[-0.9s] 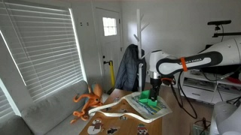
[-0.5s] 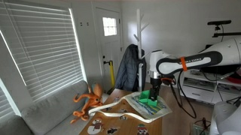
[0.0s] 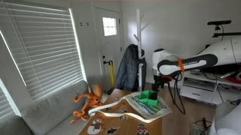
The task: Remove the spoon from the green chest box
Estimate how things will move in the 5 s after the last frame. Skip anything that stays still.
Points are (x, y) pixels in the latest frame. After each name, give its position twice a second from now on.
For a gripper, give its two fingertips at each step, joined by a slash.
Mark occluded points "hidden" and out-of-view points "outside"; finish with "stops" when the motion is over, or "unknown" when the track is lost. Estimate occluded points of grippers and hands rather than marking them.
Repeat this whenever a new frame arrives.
gripper: (162, 89)/(156, 94) (163, 95)/(154, 98) (166, 95)/(156, 97) (163, 98)/(153, 100) (163, 99)/(154, 101) (161, 102)/(156, 102) (158, 101)/(157, 101) (157, 98)/(156, 98) (156, 93)/(155, 93) (152, 98)/(151, 98) (149, 103)/(149, 104)

